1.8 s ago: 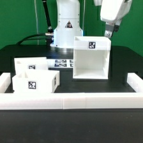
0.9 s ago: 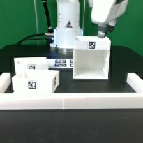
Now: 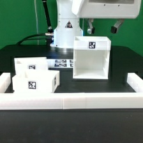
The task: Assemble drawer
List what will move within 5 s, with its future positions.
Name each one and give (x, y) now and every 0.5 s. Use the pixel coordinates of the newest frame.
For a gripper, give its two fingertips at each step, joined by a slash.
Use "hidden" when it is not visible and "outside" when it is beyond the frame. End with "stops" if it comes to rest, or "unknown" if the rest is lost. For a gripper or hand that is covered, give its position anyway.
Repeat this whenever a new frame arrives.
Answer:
white drawer housing: (92, 57) (92, 57) (92, 57) (92, 57) (90, 57) (89, 57) (91, 61) (95, 66) (102, 69) (102, 69) (104, 68)
gripper: (93, 33)/(112, 33) (93, 34)/(114, 36) (96, 39)/(116, 39) (96, 42)/(116, 43) (105, 43)/(107, 43) (105, 43)/(107, 43) (106, 45)/(107, 45) (114, 49)/(115, 49) (122, 53)/(124, 52) stops

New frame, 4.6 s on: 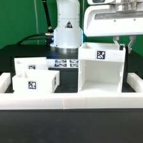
white drawer housing: (101, 69) (105, 68) (108, 67) (113, 67) (118, 69) (122, 73) stops
gripper: (124, 52)/(125, 52) (122, 52)/(124, 52) (121, 52)/(122, 52) (123, 53)/(124, 53) (126, 55)/(127, 56) (133, 60)/(134, 60) (132, 60)/(135, 61) (118, 47)/(136, 49) (95, 39)/(116, 39) (83, 43)/(108, 41) (53, 54)/(78, 51)

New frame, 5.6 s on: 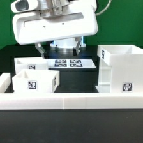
white drawer with knob: (36, 82) (36, 82) (36, 82) (36, 82) (37, 82) (38, 82) (40, 82) (47, 79) (51, 80) (57, 81) (62, 82)
gripper: (48, 59)/(73, 56) (45, 72)/(69, 71) (41, 81)/(64, 79) (45, 82)/(69, 82) (48, 85)/(68, 84) (57, 84)/(58, 84) (57, 84)/(59, 84) (62, 77)/(63, 77) (61, 77)/(63, 77) (60, 78)/(61, 77) (58, 79)/(58, 78)

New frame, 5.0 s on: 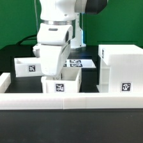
white drawer with knob: (62, 82) (68, 83) (73, 84) (80, 86) (83, 86) (85, 87) (85, 87) (85, 86) (86, 86) stops
gripper: (58, 79)/(58, 78) (58, 81)/(58, 81) (62, 82)/(62, 82) (70, 84)/(70, 83) (71, 85)/(71, 84) (74, 84)/(73, 84) (73, 84)/(72, 84) (73, 84)/(73, 84) (73, 85)/(73, 84) (75, 85)/(75, 84) (75, 84)/(75, 83)

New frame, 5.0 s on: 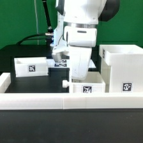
white drawer with knob: (86, 85) (86, 82) (89, 83) (90, 84) (90, 84) (90, 84) (95, 85) (97, 85) stops
gripper: (75, 84)/(75, 83) (75, 81)/(75, 80) (76, 81)/(76, 81) (76, 82)/(76, 81) (77, 82)/(77, 81) (78, 82)/(78, 82) (82, 83)/(82, 82) (85, 83)/(84, 83) (86, 84)/(84, 80) (86, 74)/(83, 67) (69, 71)/(68, 65)

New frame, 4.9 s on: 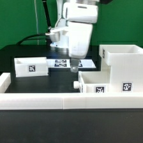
white drawer with knob: (97, 86) (97, 86) (97, 86) (97, 86) (97, 86) (101, 86) (113, 86) (117, 86) stops
gripper: (74, 70)/(72, 64) (60, 76)/(59, 69) (46, 84)/(46, 75) (71, 93)/(67, 83) (69, 93)/(66, 83) (80, 94)/(76, 84) (93, 95)/(89, 85) (101, 94)/(96, 83) (70, 91)/(69, 80) (58, 69)/(62, 65) (56, 70)/(62, 65)

